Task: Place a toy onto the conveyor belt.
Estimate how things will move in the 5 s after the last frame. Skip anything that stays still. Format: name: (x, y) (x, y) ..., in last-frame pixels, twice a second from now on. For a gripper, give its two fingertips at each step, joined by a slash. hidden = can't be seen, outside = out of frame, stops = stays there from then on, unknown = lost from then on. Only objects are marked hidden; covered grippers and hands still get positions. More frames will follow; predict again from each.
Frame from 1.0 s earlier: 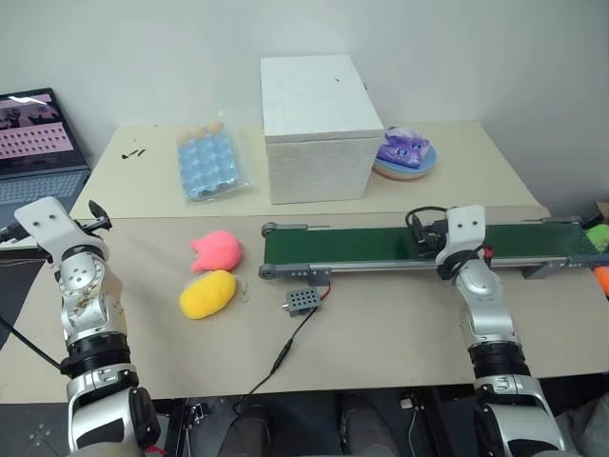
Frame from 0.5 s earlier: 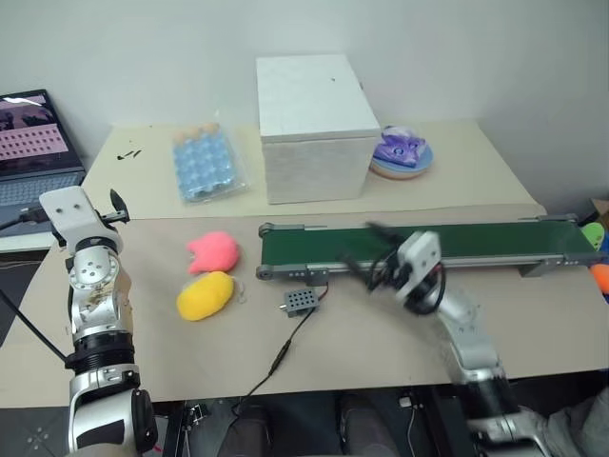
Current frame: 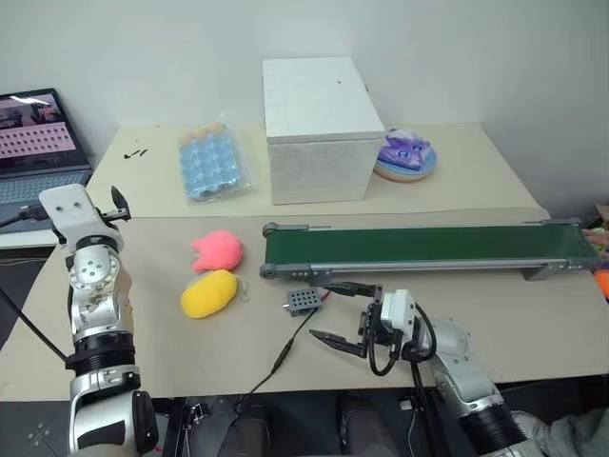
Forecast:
yellow bee plush toy: (208, 294) (208, 294) (208, 294) (208, 294) (208, 294) (203, 282) (200, 282) (207, 269) (234, 243) (264, 240) (280, 244)
left gripper: (112, 186)/(109, 211) (139, 208)/(136, 227) (180, 270)/(176, 279) (167, 302)/(165, 312) (223, 294)/(215, 307) (210, 276)/(206, 291) (202, 277)/(199, 291) (206, 272)/(205, 280) (228, 246)/(230, 253) (255, 240)/(252, 248) (272, 244)/(266, 249)
right gripper: (309, 330)/(323, 287) (306, 336)/(323, 293) (304, 334)/(322, 293) (309, 332)/(328, 294) (312, 328)/(330, 289) (314, 321)/(334, 284) (316, 319)/(336, 283) (316, 318)/(336, 282) (315, 316)/(335, 281) (314, 310)/(336, 278) (318, 308)/(340, 275)

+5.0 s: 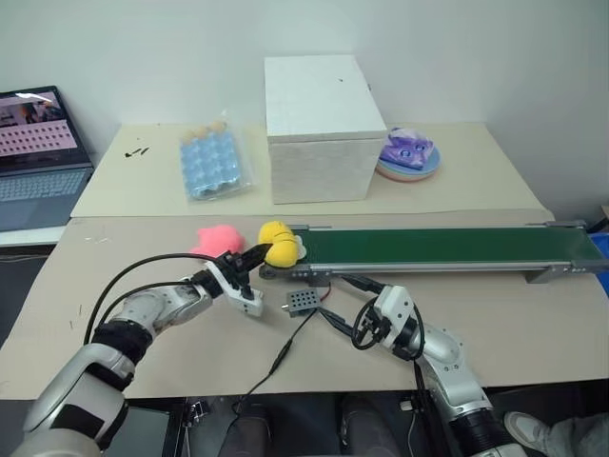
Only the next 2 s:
yellow bee plush toy: (280, 244) (302, 243) (348, 241) (395, 239) (442, 238)
left gripper: (272, 244)/(266, 249) (271, 248)/(269, 225) (277, 248)/(269, 224) (283, 249)/(269, 224) (288, 248)/(269, 222)

